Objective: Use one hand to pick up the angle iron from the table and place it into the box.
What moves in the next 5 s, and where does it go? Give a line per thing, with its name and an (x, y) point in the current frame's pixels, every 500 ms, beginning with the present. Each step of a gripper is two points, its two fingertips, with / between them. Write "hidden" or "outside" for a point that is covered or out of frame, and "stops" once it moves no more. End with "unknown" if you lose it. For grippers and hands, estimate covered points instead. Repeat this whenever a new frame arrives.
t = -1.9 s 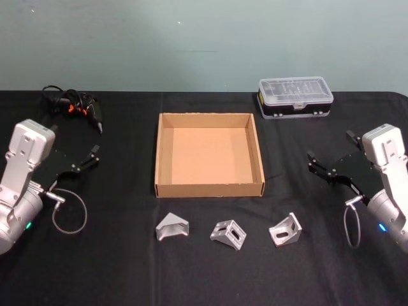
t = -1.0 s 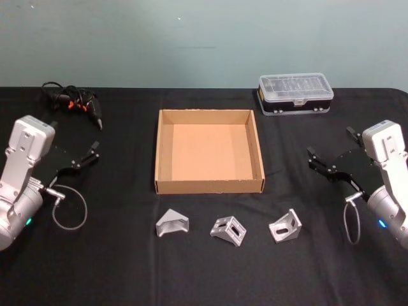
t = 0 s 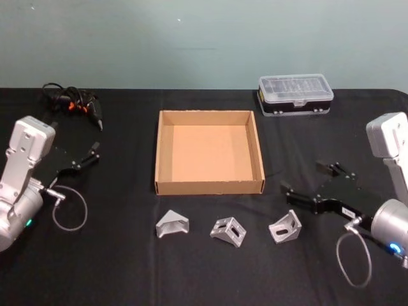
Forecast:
silver angle bracket: (286, 228) (286, 228) (286, 228) (286, 228) (286, 228) (286, 228) (286, 227) (285, 220) (274, 186) (252, 149) (237, 139)
robot's right gripper: (285, 188)/(318, 167) (289, 217)/(323, 198) (278, 222)/(312, 206) (274, 220)/(308, 204) (274, 219)/(309, 204) (278, 217)/(303, 206) (287, 214)/(296, 210) (291, 212)/(294, 210) (283, 168)/(286, 167) (257, 131)/(260, 129) (239, 123)/(242, 122)

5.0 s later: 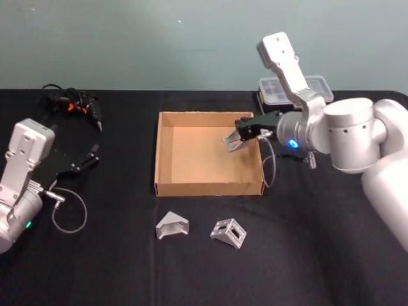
silver angle bracket: (237, 139) (226, 143) (225, 144) (222, 148) stops
robot's right gripper: (239, 123)/(242, 122) (228, 130)/(231, 129) (227, 130)/(233, 127) (220, 133)/(238, 124) (212, 131)/(242, 116) (215, 155)/(246, 134) (218, 219)/(243, 188) (217, 246)/(238, 212) (215, 242)/(236, 210) (215, 243)/(236, 212) (218, 237)/(232, 217)

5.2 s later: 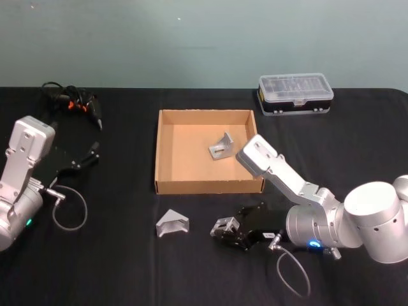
silver angle bracket: (228, 231) (217, 210) (211, 191) (206, 172) (203, 158) (204, 161) (204, 164) stops
robot's right gripper: (220, 234)/(230, 219) (212, 216)/(222, 202) (199, 167)/(210, 155) (196, 153)/(207, 143) (195, 159)/(206, 150) (196, 161)/(207, 152) (193, 164)/(210, 149) (189, 167)/(214, 146) (189, 162)/(215, 137) (181, 205)/(205, 175) (165, 233)/(186, 199)

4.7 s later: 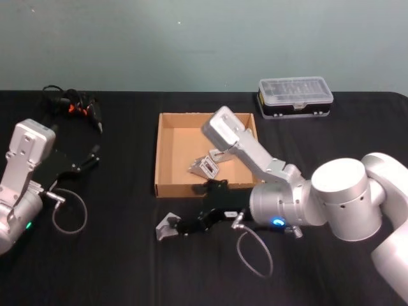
silver angle bracket: (172, 224) (172, 224) (172, 224) (172, 224) (169, 228) (166, 231) (164, 232) (167, 211) (193, 162) (189, 153) (186, 144)
robot's right gripper: (172, 220)/(194, 188) (164, 237)/(184, 204) (160, 241)/(180, 208) (158, 243)/(178, 210) (159, 239)/(175, 213) (165, 231)/(172, 220) (165, 230)/(171, 220) (168, 209)/(175, 199) (195, 165)/(201, 156) (195, 147)/(202, 139) (184, 143)/(192, 137)

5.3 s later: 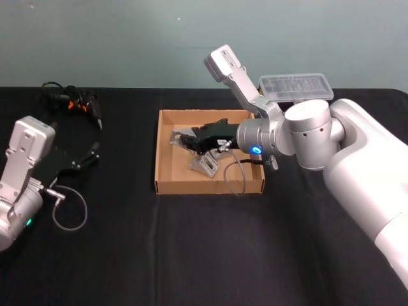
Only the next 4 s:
silver angle bracket: (184, 139) (185, 144) (175, 147) stops
robot's right gripper: (185, 140)/(192, 134) (184, 140)/(194, 133) (178, 145)/(199, 128) (176, 147)/(201, 127) (193, 141)/(221, 118) (215, 151)/(247, 129) (241, 161)/(278, 140) stops

